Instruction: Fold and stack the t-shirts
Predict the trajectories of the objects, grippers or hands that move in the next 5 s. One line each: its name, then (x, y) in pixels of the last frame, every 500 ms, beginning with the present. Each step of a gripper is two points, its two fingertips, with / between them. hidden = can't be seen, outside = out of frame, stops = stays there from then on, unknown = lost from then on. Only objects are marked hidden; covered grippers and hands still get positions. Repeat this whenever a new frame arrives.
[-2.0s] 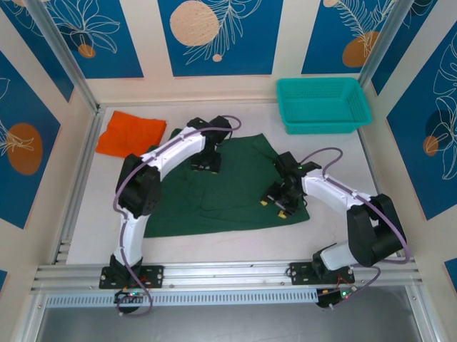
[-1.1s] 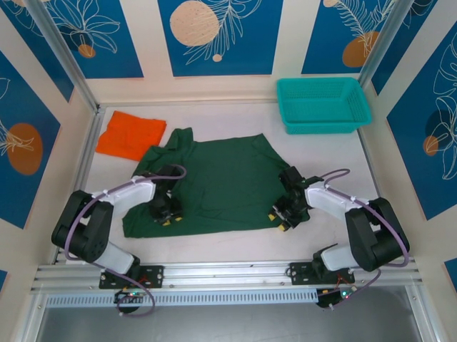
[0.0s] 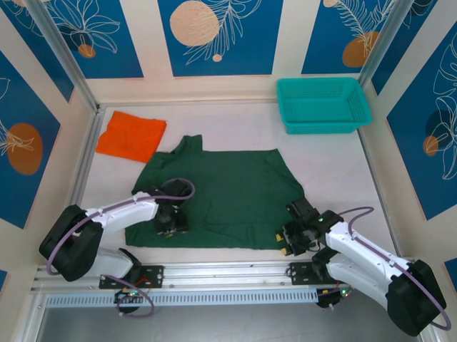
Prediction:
robot's left gripper: (172, 234)/(182, 232) (163, 183)/(178, 176) (166, 169)/(183, 159) (162, 196)/(180, 188) (158, 198)/(177, 191) (156, 198)/(176, 192) (157, 197)/(177, 191) (158, 194)/(178, 188) (158, 193)/(178, 187) (158, 193)/(178, 187) (160, 151)/(178, 143)
robot's right gripper: (280, 241)/(284, 249) (285, 199)/(294, 213) (264, 161)/(274, 165) (258, 159)/(266, 161) (262, 159)/(270, 160) (262, 159)/(267, 159) (264, 160)/(267, 161) (266, 158)/(269, 159) (265, 159)/(271, 160) (266, 158)/(267, 158) (270, 164)/(270, 164)

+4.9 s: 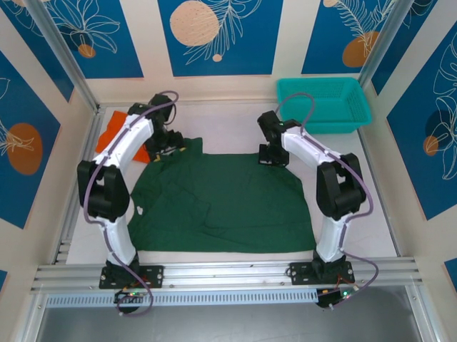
robot's left gripper: (160, 158)/(179, 151) (166, 147)/(180, 139) (175, 154)/(182, 147) (183, 149)/(183, 149) (194, 165)/(201, 167) (181, 150)/(194, 149) (192, 178)/(204, 177) (199, 182)/(208, 183) (198, 183)/(204, 184) (200, 185)/(206, 186) (200, 185)/(203, 186)
robot's right gripper: (270, 164)/(271, 164) (267, 170)/(268, 170) (269, 171)/(270, 171) (271, 173)/(271, 173) (272, 179)/(273, 179) stops

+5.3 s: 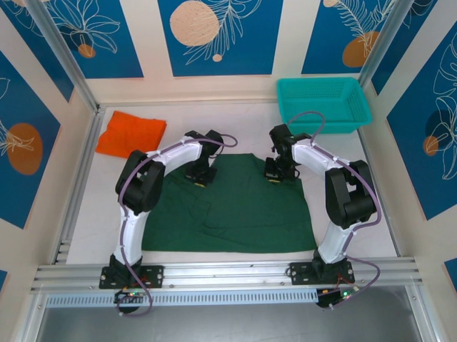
robot's left gripper: (202, 185)/(202, 185) (198, 163)/(198, 163) (179, 125)/(179, 125) (171, 125)/(171, 125) (167, 130)/(167, 130) (161, 133)/(161, 133) (145, 159)/(145, 159) (139, 180)/(139, 180) (135, 190)/(135, 190) (121, 202)/(133, 197) (138, 183)/(152, 179)
robot's right gripper: (272, 179)/(273, 179) (275, 176)/(276, 176) (286, 162)/(287, 163) (289, 158)/(290, 159) (293, 149)/(293, 149) (293, 152)/(294, 153) (292, 168)/(292, 168) (300, 159)/(301, 159) (301, 173)/(301, 173) (300, 184)/(304, 189) (300, 189)/(304, 195)

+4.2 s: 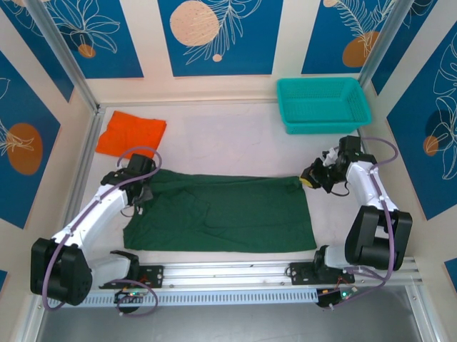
robot's left gripper: (134, 197)/(135, 197) (118, 195)/(135, 188) (150, 183)/(164, 180) (136, 180)/(157, 172) (141, 179)/(152, 174) (140, 181)/(140, 181) (124, 176)/(133, 169) (152, 180)/(160, 177) (155, 184)/(161, 181) stops
robot's right gripper: (301, 178)/(302, 179) (305, 188)/(310, 195) (289, 188)/(294, 192) (291, 186)/(295, 189) (293, 183)/(297, 187) (297, 182)/(300, 186) (300, 174)/(305, 181) (222, 161)/(227, 163) (180, 175)/(185, 176) (176, 185)/(182, 186) (178, 188)/(178, 188)

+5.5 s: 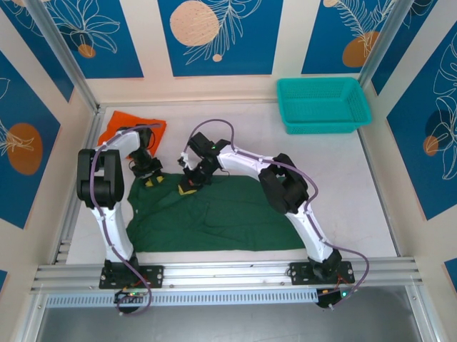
dark green t-shirt: (218, 214) (218, 214) (222, 211) (226, 208) (233, 203) (247, 188) (250, 181) (248, 179) (265, 180) (258, 175) (244, 178)
robot's left gripper: (152, 185)/(158, 182) (152, 185)/(159, 181) (150, 183)/(160, 178) (164, 189)/(174, 184) (199, 165)/(208, 161) (219, 134)/(234, 127) (183, 136)/(195, 130) (192, 160)/(203, 155) (210, 137)/(220, 131) (185, 137)/(203, 127) (158, 184)/(180, 173)
robot's right gripper: (182, 193)/(182, 193) (194, 206)/(198, 205) (224, 181)/(230, 182) (263, 184)/(268, 187) (288, 186)/(292, 190) (292, 165)/(298, 171) (256, 211)/(262, 212) (263, 231)/(268, 232) (255, 225)/(260, 227) (247, 218)/(252, 221) (221, 221)/(226, 224)

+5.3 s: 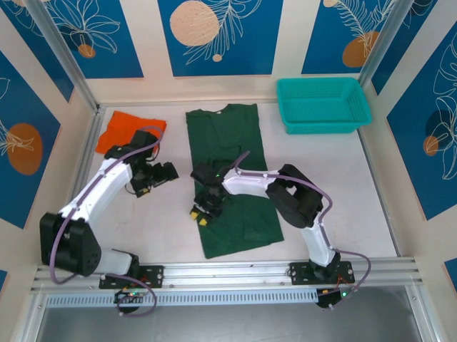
dark green t-shirt: (233, 182) (231, 181) (230, 179) (229, 179) (229, 179) (229, 176) (230, 172) (231, 168) (231, 164) (231, 161) (231, 159)
robot's left gripper: (150, 191)/(172, 180) (144, 199)/(165, 185) (183, 241)/(198, 237) (189, 247)/(200, 242) (190, 247)/(198, 245) (196, 245)/(196, 245) (191, 248)/(191, 248) (202, 207)/(202, 207) (197, 166)/(197, 166) (200, 163)/(200, 163) (196, 163)/(198, 161)
robot's right gripper: (196, 218)/(202, 222) (187, 198)/(196, 204) (271, 232)/(281, 242) (267, 236)/(278, 244) (264, 236)/(273, 242) (265, 240)/(266, 241) (269, 252)/(269, 252) (267, 223)/(268, 223) (266, 172)/(267, 173) (263, 164)/(264, 164) (262, 163)/(263, 163)

